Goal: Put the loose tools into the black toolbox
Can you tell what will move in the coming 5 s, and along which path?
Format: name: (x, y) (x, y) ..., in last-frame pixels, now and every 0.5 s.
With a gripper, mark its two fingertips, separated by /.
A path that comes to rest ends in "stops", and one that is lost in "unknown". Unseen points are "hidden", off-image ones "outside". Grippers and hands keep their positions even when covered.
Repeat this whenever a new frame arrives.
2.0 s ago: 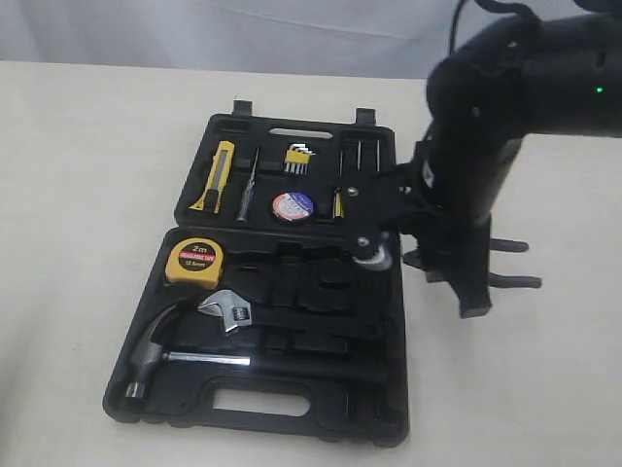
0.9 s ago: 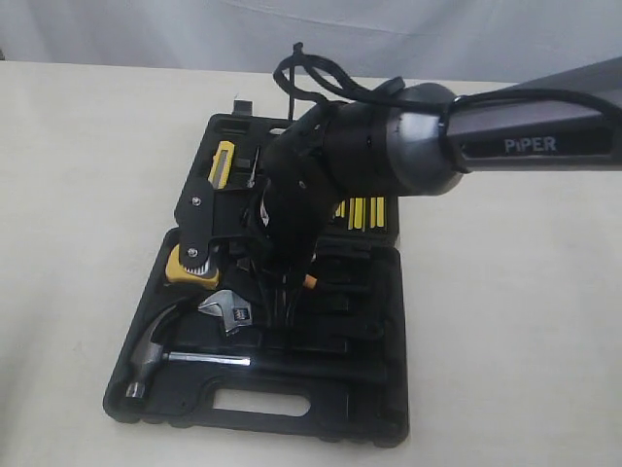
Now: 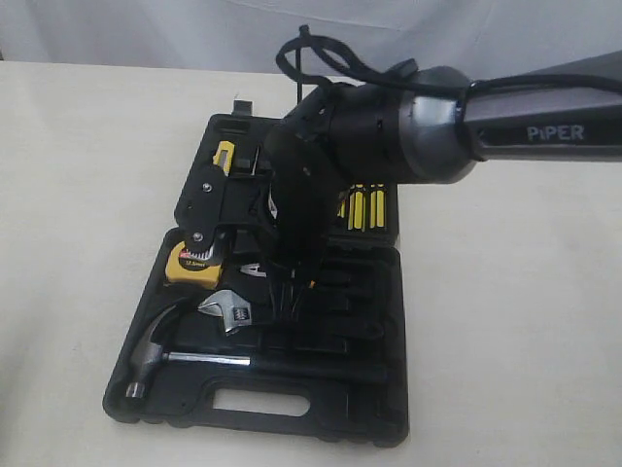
orange and black pliers: (309, 274) (309, 274) (309, 274) (309, 274) (309, 274) (309, 274) (309, 274) (309, 274) (313, 264) (325, 265) (333, 282)
black toolbox: (274, 282) (274, 282) (274, 282) (274, 282) (274, 282) (274, 282) (274, 282) (274, 282) (279, 270) (291, 265) (303, 274)
robot's right gripper: (279, 275)/(282, 255) (280, 269)/(280, 269) (275, 244)/(275, 244) (247, 262)/(247, 261) (228, 406)/(228, 406) (216, 451)/(234, 413) (206, 443)/(233, 363) (225, 447)/(240, 370) (250, 406)/(255, 360) (261, 399)/(264, 377) (274, 387)/(278, 363)

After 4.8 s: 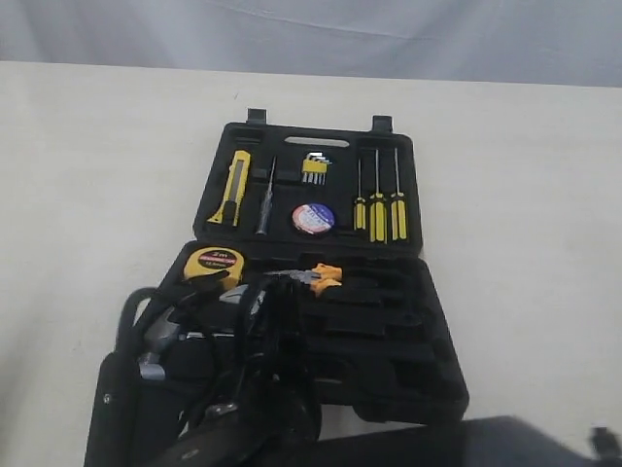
black toolbox: (299, 278) (309, 267) (326, 227) stops
robot's right gripper: (269, 399)/(273, 375) (245, 315)/(250, 293) (305, 153)/(306, 140) (326, 141)/(327, 128) (314, 129)/(328, 71) (349, 86)/(377, 34) (478, 36)/(478, 36) (508, 263)/(508, 263) (490, 292)/(490, 292) outside outside

